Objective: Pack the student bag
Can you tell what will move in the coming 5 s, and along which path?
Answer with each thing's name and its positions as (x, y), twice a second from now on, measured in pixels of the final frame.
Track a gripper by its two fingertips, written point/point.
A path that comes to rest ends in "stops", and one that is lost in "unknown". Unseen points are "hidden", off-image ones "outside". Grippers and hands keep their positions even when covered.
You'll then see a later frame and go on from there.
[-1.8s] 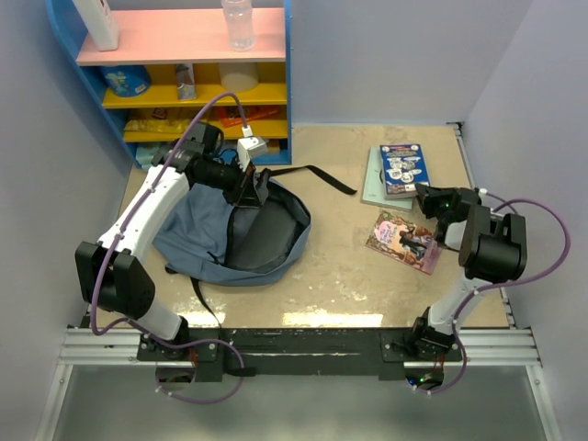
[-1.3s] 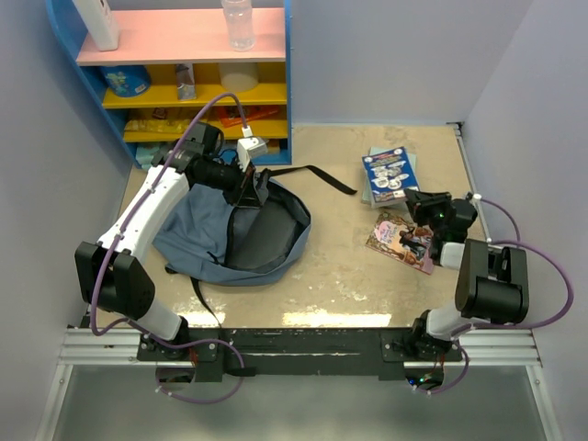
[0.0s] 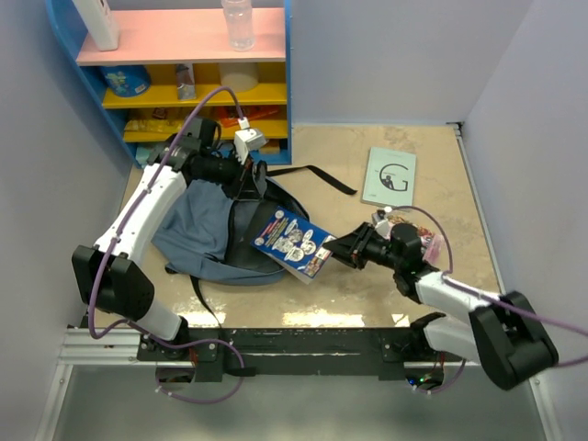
blue illustrated book: (294, 243) (277, 240) (266, 236) (262, 232) (242, 229) hidden hidden hidden hidden hidden hidden
robot's right gripper: (324, 246)/(325, 249) (301, 238)/(303, 241) (289, 229)/(290, 232) (287, 223)/(287, 227) (273, 224)/(274, 227) (244, 221)/(246, 224) (218, 215)/(232, 228) (257, 227)/(276, 237) (369, 187)/(388, 206) (398, 198)/(414, 216) (403, 197)/(403, 197)

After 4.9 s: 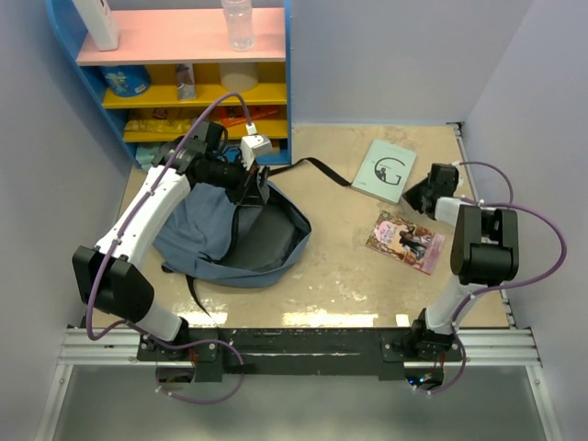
pale green book: (384, 171) (384, 171) (384, 171) (384, 171) (384, 171) (383, 172) (381, 173) (375, 179) (368, 185) (378, 191) (393, 197)
pink illustrated book: (405, 242) (405, 242) (405, 242) (405, 242) (405, 242) (405, 242) (405, 242) (405, 242) (405, 242) (422, 247) (443, 253)
robot's left gripper: (265, 203)/(266, 203) (265, 203)/(265, 203) (277, 175)/(291, 194) (329, 160)/(346, 174) (340, 152)/(358, 162) (353, 171)/(368, 180) (356, 183)/(366, 192) (352, 188)/(360, 195) (357, 213)/(361, 221) (360, 221)/(363, 230) (367, 204)/(370, 213)
robot's right gripper: (404, 195)/(404, 195) (404, 194)/(404, 195) (409, 185)/(417, 201) (407, 177)/(416, 193) (404, 174)/(413, 189) (394, 172)/(404, 187) (393, 174)/(401, 187) (394, 170)/(398, 179) (365, 193)/(369, 199) (366, 198)/(379, 206) (371, 205)/(388, 216)

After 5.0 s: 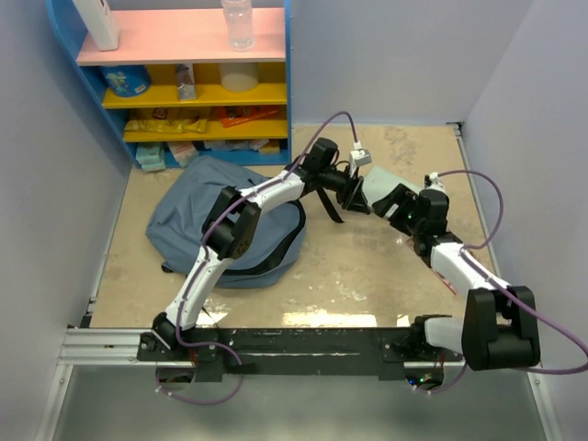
pale green book: (394, 198) (394, 198) (393, 197) (388, 196) (379, 195) (374, 195) (374, 195) (373, 195) (369, 197) (362, 204) (370, 217)
robot's left gripper: (367, 202)/(370, 212) (356, 171)/(367, 182) (362, 183)/(374, 191) (364, 183)/(375, 191) (352, 168)/(367, 181) (336, 159)/(354, 172) (343, 177)/(358, 189) (344, 179)/(359, 191) (341, 176)/(355, 188) (339, 184)/(352, 196) (346, 198)/(357, 210)
robot's right gripper: (374, 204)/(392, 216) (425, 203)/(438, 222) (423, 194)/(435, 213) (412, 188)/(420, 203) (400, 195)/(408, 209) (399, 195)/(407, 210) (412, 190)/(422, 206) (399, 189)/(409, 205) (387, 199)/(395, 210) (379, 208)/(387, 218) (386, 227)/(397, 240)

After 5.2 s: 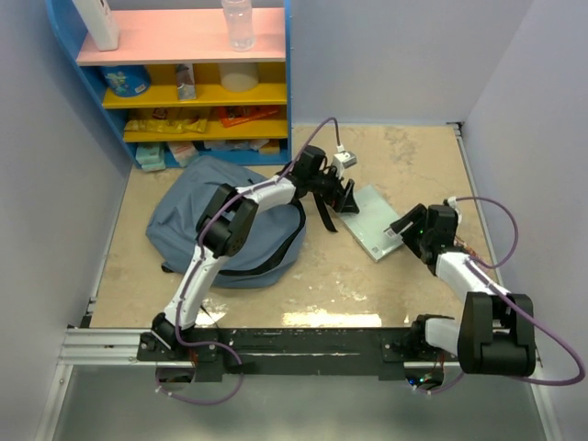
pale green book: (374, 222) (384, 230) (392, 242) stops
robot's left gripper: (348, 200)/(359, 213) (355, 209)/(364, 221) (364, 220)/(372, 233) (364, 220)/(372, 233) (364, 220)/(372, 232) (367, 215)/(375, 228) (368, 216)/(376, 229) (367, 215)/(375, 228) (364, 215)/(371, 227) (363, 215)/(370, 227) (359, 213)/(367, 225)
robot's right gripper: (391, 224)/(405, 239) (406, 218)/(421, 233) (414, 237)/(431, 256) (411, 246)/(429, 267) (413, 240)/(426, 262) (413, 241)/(424, 263) (416, 245)/(429, 268) (462, 222)/(474, 251) (481, 237)/(487, 265) (482, 233)/(488, 257) (476, 246)/(485, 270)

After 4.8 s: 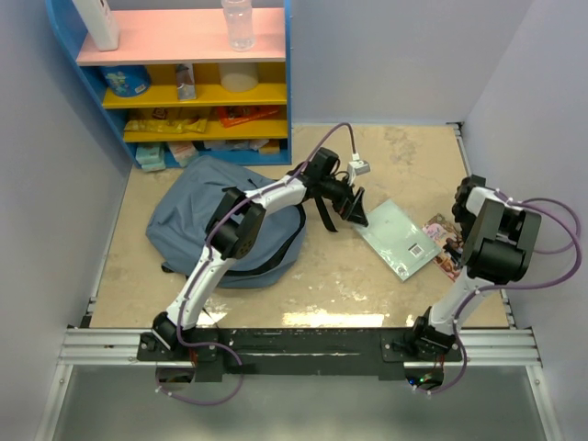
pale green book: (397, 240) (389, 240) (376, 245) (367, 250) (362, 252) (359, 252) (357, 250) (353, 247) (356, 245) (364, 247) (372, 251)
pink illustrated book: (450, 253) (439, 253) (422, 258) (415, 261) stops
robot's left gripper: (360, 213)/(368, 224) (359, 213)/(367, 225) (356, 214)/(365, 226) (345, 215)/(355, 226) (341, 211)/(352, 223) (343, 207)/(354, 219) (343, 208)/(354, 220) (345, 213)/(352, 222) (345, 214)/(351, 222) (350, 220)/(357, 228) (352, 222)/(358, 229)
robot's right gripper: (477, 243)/(485, 266) (474, 245)/(483, 268) (439, 241)/(453, 263) (422, 236)/(439, 260) (395, 241)/(417, 264) (374, 265)/(396, 288) (371, 258)/(391, 281) (362, 254)/(381, 276) (368, 244)/(388, 267) (396, 230)/(413, 256) (398, 235)/(418, 258)

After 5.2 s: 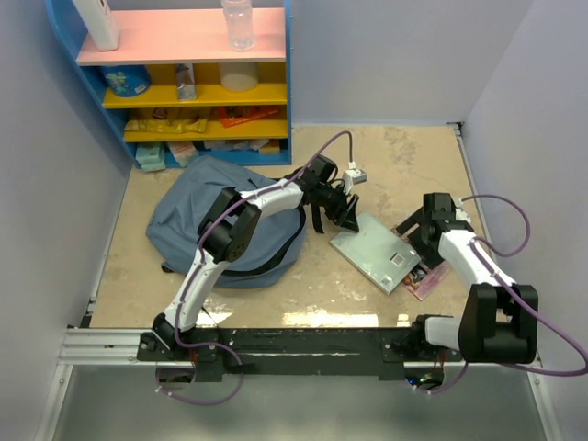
pale green book: (376, 253) (376, 253) (376, 252) (375, 252) (372, 243) (368, 231) (368, 221) (378, 221) (391, 227) (404, 238) (409, 242)
robot's left gripper: (353, 224)/(359, 231) (353, 224)/(359, 231) (353, 224)/(358, 231) (352, 224)/(358, 231) (349, 219)/(355, 226) (346, 215)/(352, 222) (342, 206)/(349, 213) (353, 229)/(358, 235) (351, 229)/(356, 235) (343, 220)/(350, 227) (341, 219)/(347, 226)
robot's right gripper: (402, 235)/(423, 259) (384, 258)/(406, 280) (383, 264)/(403, 289) (374, 264)/(392, 289) (379, 245)/(395, 270) (377, 239)/(392, 260) (370, 212)/(384, 231) (358, 172)/(373, 190) (349, 190)/(370, 205) (419, 207)/(441, 232) (442, 247)/(458, 270)

